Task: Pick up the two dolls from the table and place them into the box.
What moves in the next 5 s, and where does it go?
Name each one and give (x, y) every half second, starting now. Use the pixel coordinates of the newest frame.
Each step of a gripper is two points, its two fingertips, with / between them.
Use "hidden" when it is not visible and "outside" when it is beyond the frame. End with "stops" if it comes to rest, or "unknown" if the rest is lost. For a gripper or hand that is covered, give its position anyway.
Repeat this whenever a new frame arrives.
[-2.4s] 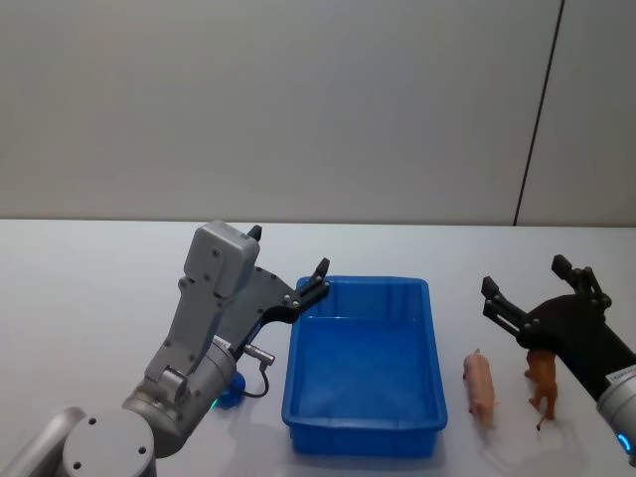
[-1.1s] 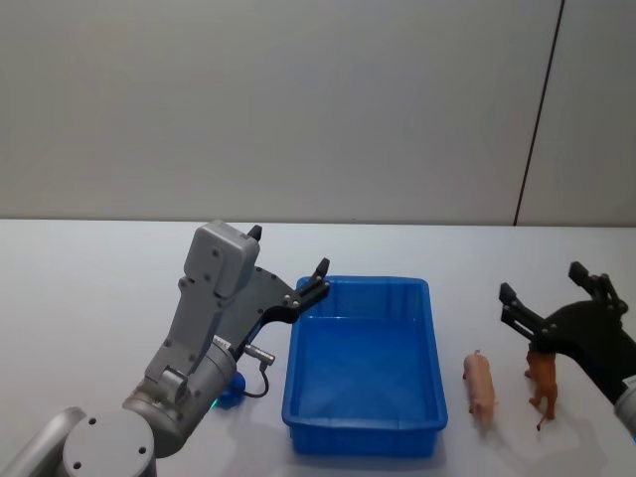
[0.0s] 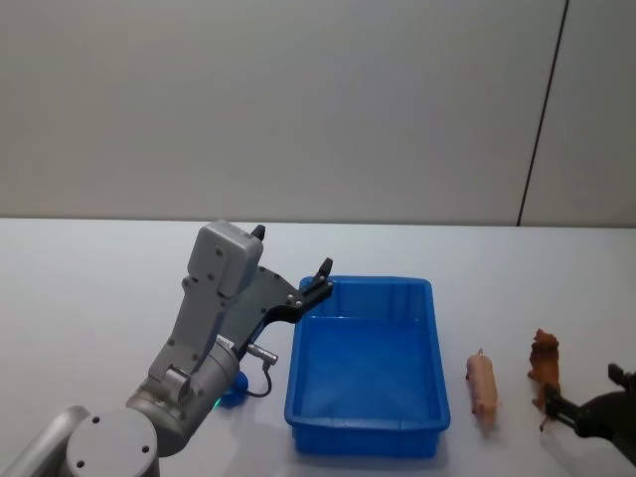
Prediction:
brown toy lion: (542, 373) (542, 373) (542, 373) (541, 365) (537, 334) (496, 296) (438, 299) (366, 363) (338, 389) stops
robot's right gripper: (545, 380)/(606, 362) (535, 398)/(593, 382) (527, 388)/(579, 376) (534, 379)/(559, 375) (536, 354)/(553, 351) (507, 299)/(524, 294) (433, 304)/(449, 295) (371, 358)/(401, 336) (375, 372)/(429, 335) (432, 367)/(491, 337) (464, 376)/(522, 350)

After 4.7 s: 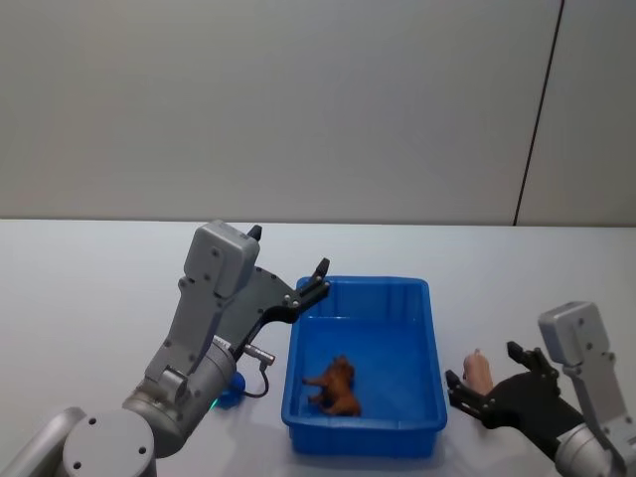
pink toy pig: (480, 388) (480, 388) (481, 386) (481, 382) (481, 366) (466, 316) (400, 353) (350, 395) (334, 402) stops
robot's left gripper: (257, 236)/(319, 267) (256, 236)/(319, 267) (257, 236)/(319, 267) (256, 236)/(319, 267) (256, 236)/(319, 267) (256, 236)/(319, 267) (257, 236)/(319, 267) (256, 236)/(319, 267) (257, 236)/(319, 267) (250, 247)/(312, 277) (215, 286)/(276, 311)
robot's right gripper: (450, 370)/(508, 342) (467, 378)/(523, 353) (461, 385)/(516, 362) (466, 390)/(500, 376) (474, 373)/(494, 366) (460, 325)/(480, 316) (407, 324)/(428, 312) (378, 342)/(424, 314) (419, 327)/(475, 297) (453, 322)/(511, 295) (463, 321)/(521, 294)

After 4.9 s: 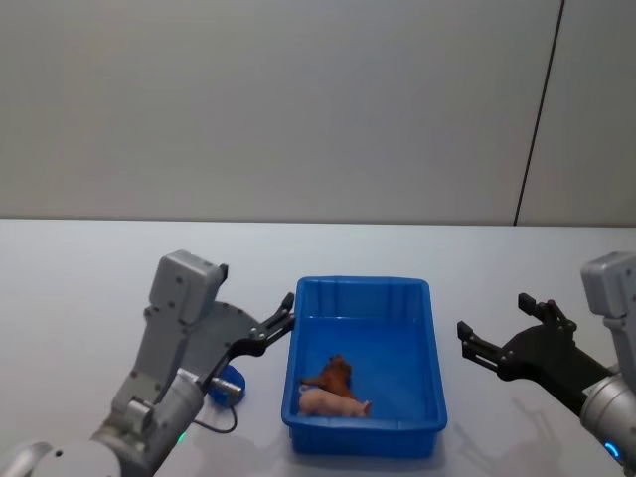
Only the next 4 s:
round blue toy: (227, 388) (227, 388) (227, 388) (227, 388) (225, 385) (224, 379) (249, 353) (290, 312) (315, 288)
robot's left gripper: (221, 278)/(283, 304) (201, 317)/(260, 341) (199, 350)/(252, 374) (195, 364)/(245, 389) (198, 372)/(238, 394) (206, 373)/(231, 387) (214, 340)/(235, 353) (267, 291)/(282, 304) (322, 268)/(351, 296)

